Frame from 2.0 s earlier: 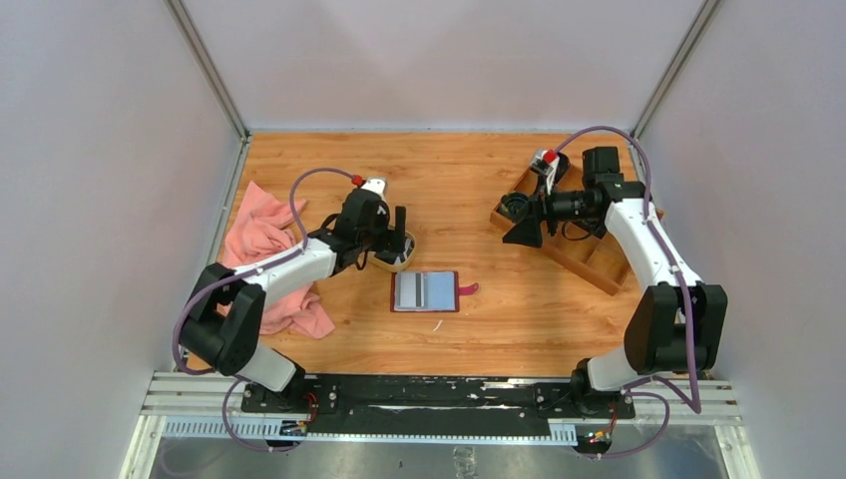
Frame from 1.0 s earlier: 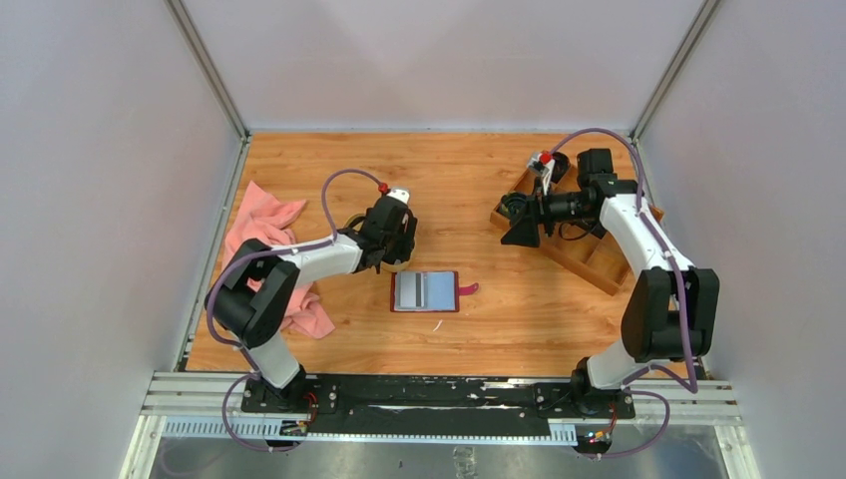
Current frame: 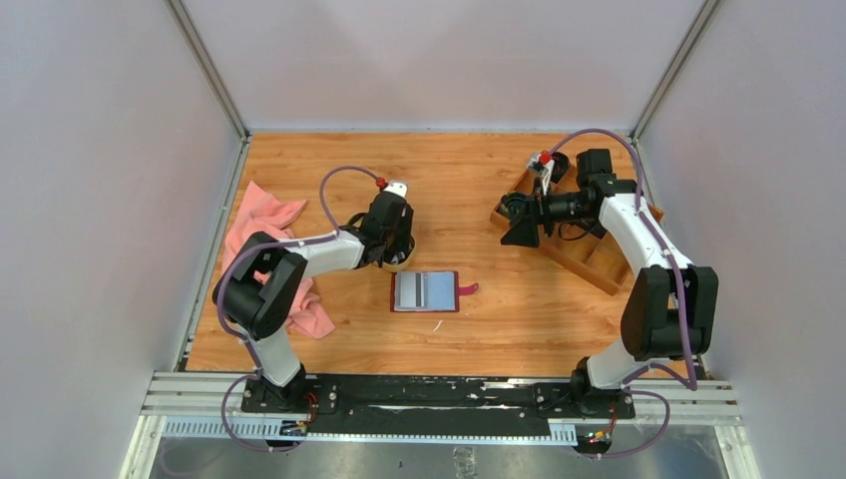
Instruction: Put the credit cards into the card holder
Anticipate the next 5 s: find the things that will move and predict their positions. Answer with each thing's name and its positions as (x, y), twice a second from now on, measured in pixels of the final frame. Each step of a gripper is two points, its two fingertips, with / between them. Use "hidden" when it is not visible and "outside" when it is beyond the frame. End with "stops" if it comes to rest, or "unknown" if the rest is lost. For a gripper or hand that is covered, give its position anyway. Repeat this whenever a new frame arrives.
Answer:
robot's left gripper: (385, 234)/(404, 237) (380, 235)/(397, 236) (378, 233)/(392, 234) (374, 231)/(387, 230) (370, 230)/(382, 228) (370, 229)/(381, 227) stops
robot's right gripper: (501, 240)/(509, 225) (501, 240)/(509, 225) (501, 240)/(508, 225) (496, 243)/(502, 229) (453, 250)/(457, 239) (394, 246)/(402, 245) (373, 246)/(383, 248) (369, 249)/(380, 252) (365, 246)/(374, 251) (368, 248)/(370, 250) (373, 251)/(373, 251)

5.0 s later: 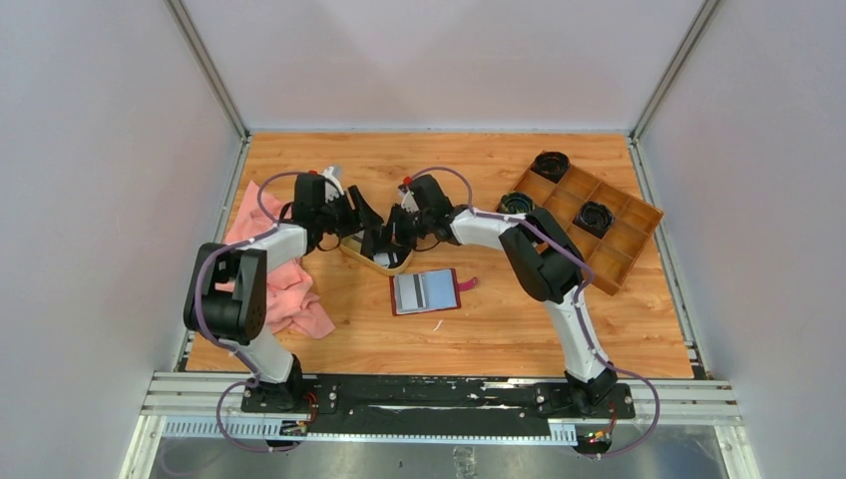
black credit card: (371, 242) (373, 222) (407, 225) (435, 248) (436, 253) (436, 254) (436, 254) (436, 255) (436, 258) (421, 272) (406, 290)
robot's left gripper: (366, 226)/(382, 219) (337, 201)/(364, 199) (348, 221)/(369, 229) (399, 258)/(414, 280) (407, 251)/(416, 268) (416, 244)/(424, 256) (426, 242)/(431, 247) (425, 242)/(428, 247) (428, 244)/(430, 246) (418, 253)/(418, 253) (393, 285)/(393, 285)
robot's right gripper: (373, 250)/(373, 250) (374, 234)/(374, 234) (416, 238)/(416, 238) (446, 262)/(446, 262) (447, 265)/(447, 265) (446, 266)/(446, 266) (445, 267)/(445, 267) (445, 268)/(445, 268) (445, 271)/(445, 271) (450, 280)/(444, 264) (459, 277)/(460, 258)

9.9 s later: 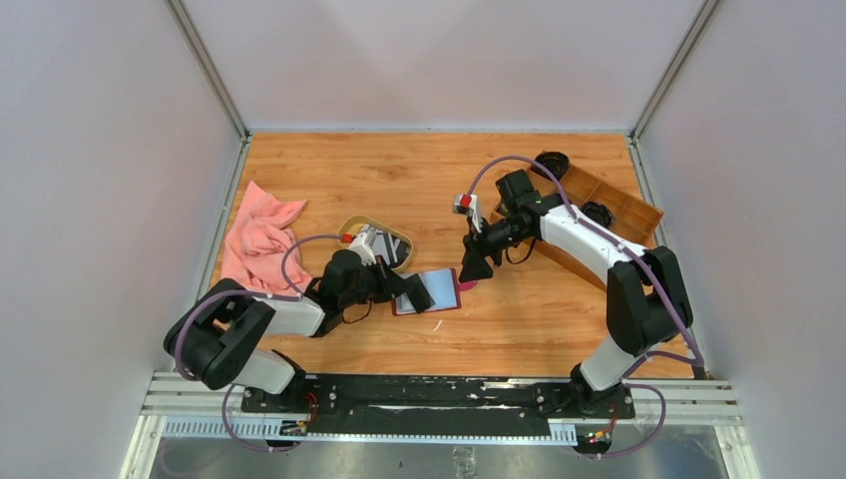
black credit card: (418, 294) (422, 295) (426, 296) (431, 296) (432, 301) (431, 306) (430, 309) stops
red card holder with clear sleeves: (426, 291) (428, 293) (430, 295) (432, 296) (434, 301) (433, 306) (432, 311) stops
robot's left gripper: (410, 284)/(411, 284) (415, 284)/(415, 284) (419, 284)/(419, 284) (422, 288)/(423, 288) (425, 290)/(425, 290) (423, 296)/(423, 296) (423, 300)/(423, 300) (425, 302)/(425, 302) (428, 302)/(428, 302) (428, 302)/(434, 300) (420, 299)/(433, 295)
robot's right gripper: (460, 280)/(462, 265) (460, 280)/(462, 265) (460, 280)/(462, 265) (460, 280)/(462, 265) (460, 280)/(462, 266) (457, 286)/(460, 274) (451, 298)/(452, 296) (452, 299)/(452, 298) (452, 299)/(452, 298) (452, 299)/(452, 298) (448, 295)/(448, 292)

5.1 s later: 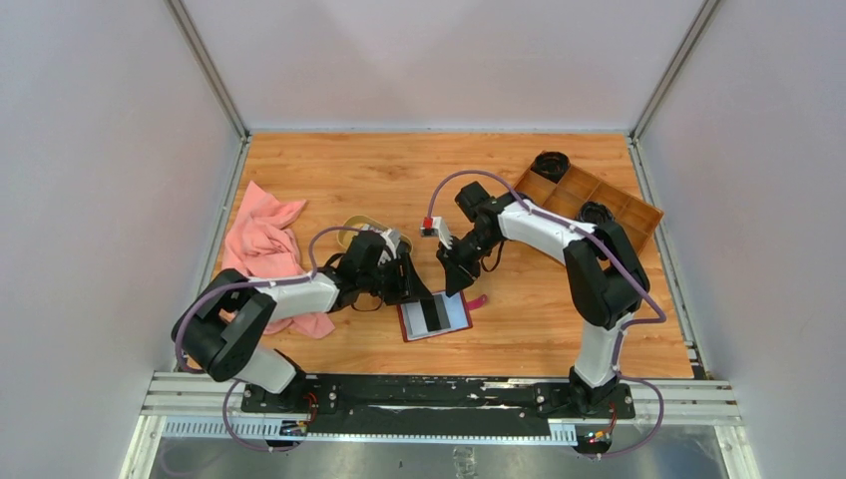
robot's left gripper: (418, 299)/(431, 295) (414, 303)/(424, 301) (419, 313)/(421, 313) (421, 317)/(422, 317) (427, 315)/(427, 315) (431, 311)/(432, 311) (433, 310)/(434, 310) (427, 304)/(431, 304) (413, 301)/(417, 301) (398, 317)/(401, 318) (404, 316)/(407, 317)
robot's right gripper: (447, 295)/(447, 292) (447, 296)/(447, 292) (459, 294)/(459, 293) (466, 303)/(467, 302) (466, 303)/(466, 302) (466, 303)/(466, 302) (466, 304)/(466, 303) (465, 304)/(465, 303) (461, 299)/(462, 296) (461, 305)/(462, 303) (453, 313)/(453, 311)

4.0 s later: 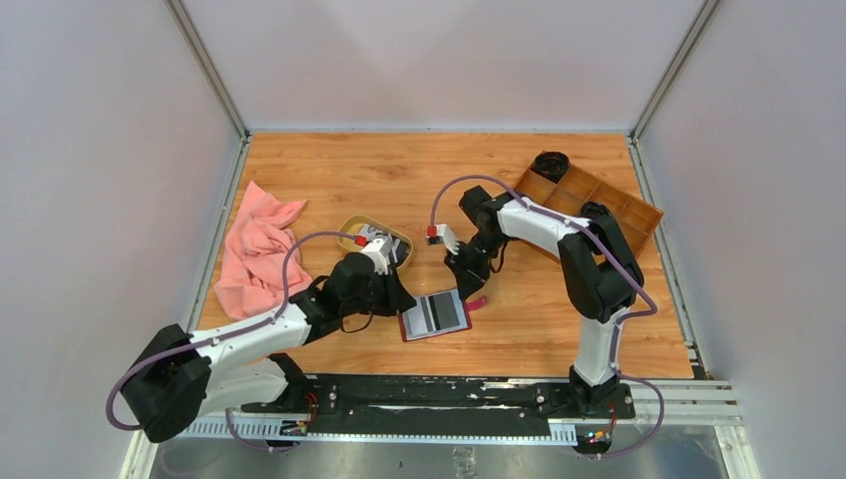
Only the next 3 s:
robot's left gripper: (412, 301)/(415, 301) (398, 318)/(401, 319) (404, 316)/(407, 316) (398, 317)/(401, 317) (406, 307)/(410, 307) (423, 304)/(427, 304) (427, 306)/(430, 307)

